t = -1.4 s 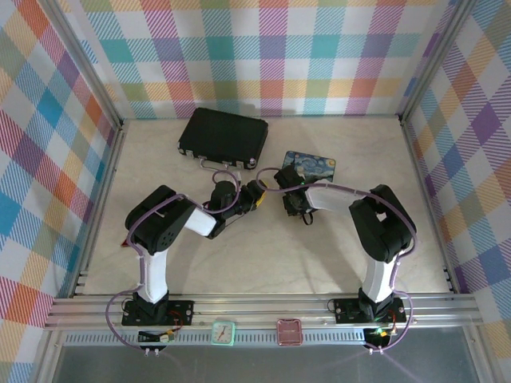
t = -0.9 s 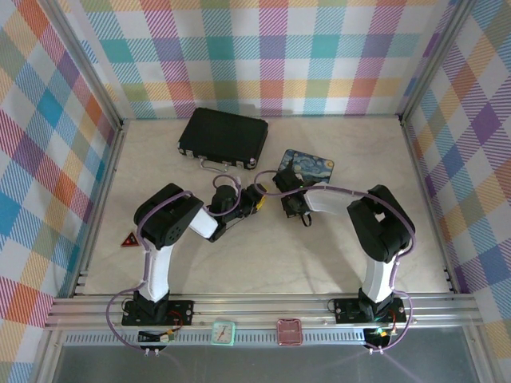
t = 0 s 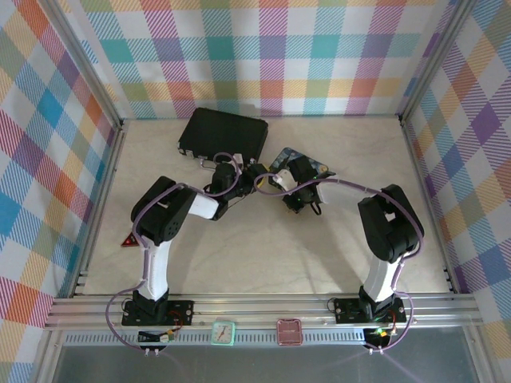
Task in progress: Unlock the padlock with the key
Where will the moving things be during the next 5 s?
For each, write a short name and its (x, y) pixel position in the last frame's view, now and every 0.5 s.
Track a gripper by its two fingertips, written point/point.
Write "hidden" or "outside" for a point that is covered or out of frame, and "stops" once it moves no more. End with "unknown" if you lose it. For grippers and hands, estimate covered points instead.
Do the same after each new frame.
small black padlock: hidden hidden hidden hidden hidden hidden hidden (279, 192) (270, 206) (259, 224) (256, 224)
small metal keys: (291, 209) (290, 209) (289, 209) (288, 209) (288, 208) (289, 206) (290, 203) (290, 201) (280, 213) (267, 229) (262, 232)
robot's left gripper: (264, 175)/(268, 169) (272, 181)/(275, 177) (276, 189)/(279, 184) (284, 189)/(286, 184) (283, 188)/(283, 187) (281, 187)/(282, 185) (281, 185)/(281, 185) (275, 185)/(275, 185) (270, 192)/(271, 191) (259, 215)/(260, 215) (242, 213)/(258, 208)
robot's right gripper: (289, 202)/(291, 200) (287, 201)/(289, 199) (286, 201)/(288, 199) (285, 201)/(287, 199) (285, 202)/(288, 198) (297, 177)/(309, 174) (304, 171)/(317, 171) (309, 169)/(322, 171) (305, 163)/(331, 165) (326, 191)/(354, 192) (342, 194)/(371, 196)

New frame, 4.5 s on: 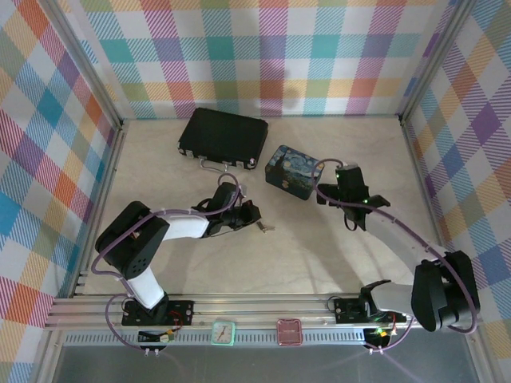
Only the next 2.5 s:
robot's left gripper: (259, 216)/(260, 215) (242, 213)/(258, 209) (200, 186)/(223, 180) (151, 192)/(177, 185) stops
robot's right gripper: (325, 191)/(354, 192) (342, 194)/(371, 196) (339, 185)/(366, 186) stops

